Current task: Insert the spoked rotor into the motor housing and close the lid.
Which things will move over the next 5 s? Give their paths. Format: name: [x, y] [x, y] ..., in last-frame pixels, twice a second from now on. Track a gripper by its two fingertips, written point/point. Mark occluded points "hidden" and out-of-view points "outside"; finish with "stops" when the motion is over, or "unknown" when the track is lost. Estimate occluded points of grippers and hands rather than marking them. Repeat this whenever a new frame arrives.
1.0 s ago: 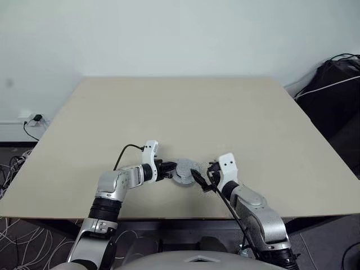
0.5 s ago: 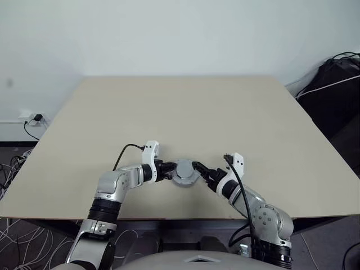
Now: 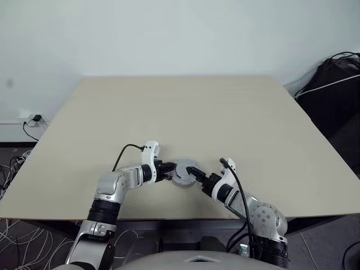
grey round motor housing with lid: [184, 172] [184, 172] [182, 173] [179, 173] [178, 173] [178, 171] [177, 166] [172, 157] [163, 164] [159, 171] [157, 174]
left gripper: [177, 164]/[175, 177] [175, 165]/[174, 177] [174, 164]/[173, 178] [170, 164]/[170, 178] [170, 165]/[169, 178] [161, 164]/[160, 174] [155, 168]/[153, 174] [152, 167]/[151, 176] [152, 164]/[153, 174] [153, 164]/[154, 175] [155, 167]/[154, 177]
right gripper: [186, 168]/[191, 174] [186, 166]/[191, 175] [184, 168]/[190, 178] [184, 174]/[188, 181] [184, 174]/[188, 182] [185, 172]/[189, 179] [185, 166]/[189, 174] [181, 158]/[184, 166] [173, 164]/[177, 172] [169, 170]/[173, 178] [168, 173]/[172, 181]

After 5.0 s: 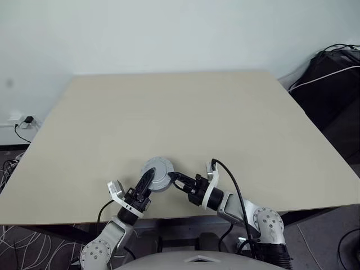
grey round motor housing with lid: [157, 174] [155, 169] [138, 156] [128, 145] [129, 140] [137, 140] [133, 146] [133, 148] [135, 147] stops
left gripper: [155, 167]/[154, 177] [154, 164]/[152, 174] [135, 151]/[134, 161] [126, 140]/[126, 150] [127, 134]/[127, 144] [137, 133]/[136, 142] [133, 138]/[133, 148] [137, 164]/[135, 170] [130, 172]/[151, 179] [125, 165]/[148, 173] [128, 161]/[151, 169]
right gripper: [168, 173]/[172, 181] [165, 167]/[169, 173] [178, 171]/[195, 165] [186, 187]/[203, 171] [185, 188]/[202, 171] [184, 190]/[201, 173] [183, 190]/[200, 173] [180, 187]/[197, 170] [190, 175]/[209, 164] [199, 174]/[221, 164] [200, 176]/[221, 167]

